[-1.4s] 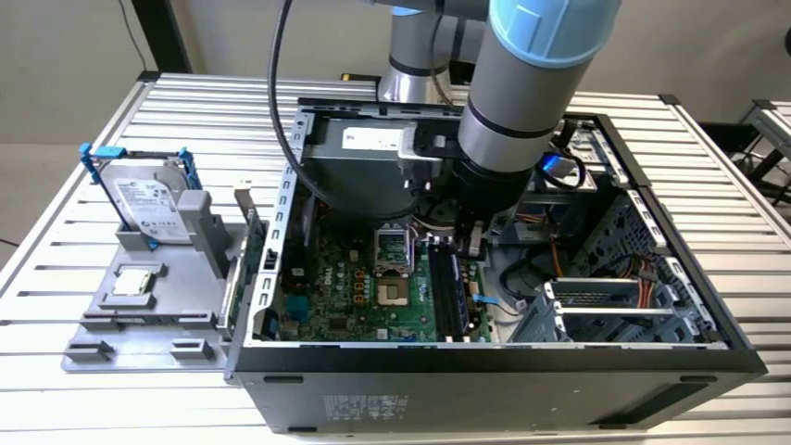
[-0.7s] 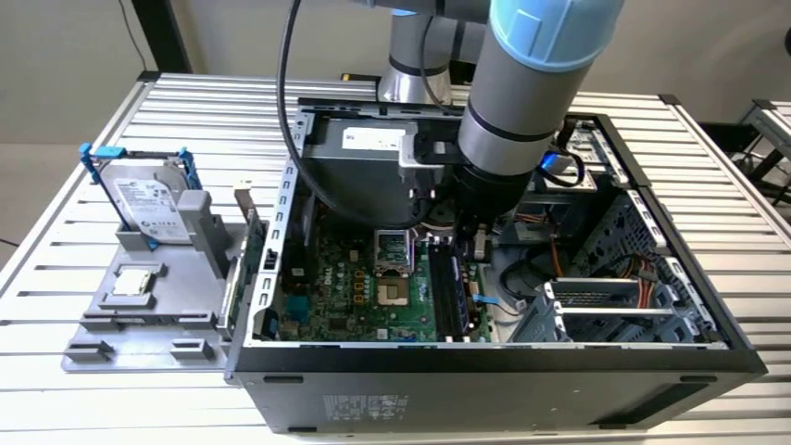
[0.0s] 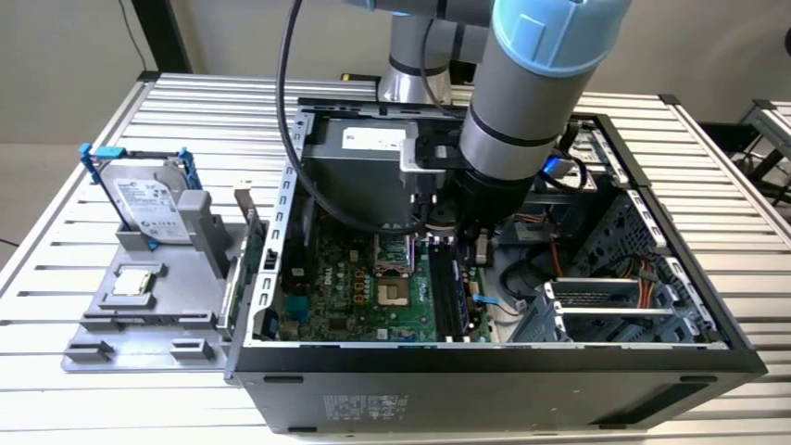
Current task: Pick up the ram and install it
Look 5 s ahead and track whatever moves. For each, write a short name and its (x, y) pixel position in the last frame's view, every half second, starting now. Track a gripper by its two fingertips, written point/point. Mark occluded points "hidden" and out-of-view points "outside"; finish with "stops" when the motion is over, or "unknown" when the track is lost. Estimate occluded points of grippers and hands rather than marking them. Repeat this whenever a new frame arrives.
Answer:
gripper: (459, 255)/(459, 255) (459, 261)/(459, 261) (459, 267)/(459, 267) (460, 269)/(460, 269) (461, 271)/(461, 271) (460, 275)/(460, 275) (461, 273)/(461, 273) (463, 267)/(463, 267) (464, 264)/(464, 264) (467, 255)/(467, 255) (471, 244)/(471, 244)

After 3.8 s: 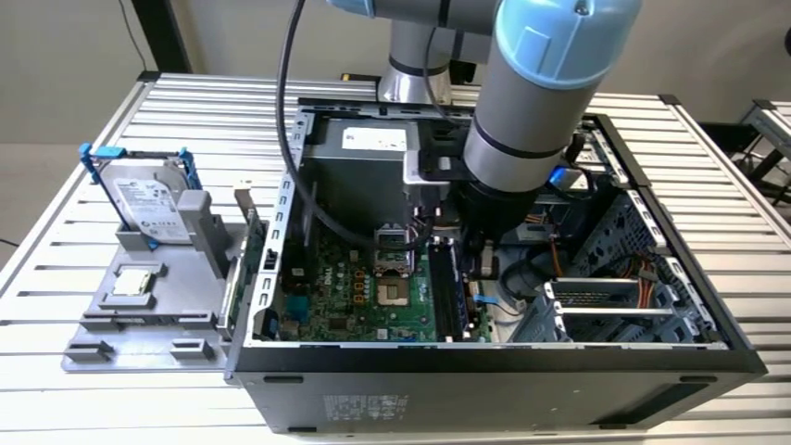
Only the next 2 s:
gripper: (464, 266)/(464, 266) (466, 260)/(466, 260) (470, 249)/(470, 249) (474, 238)/(474, 238) (477, 228)/(477, 228)

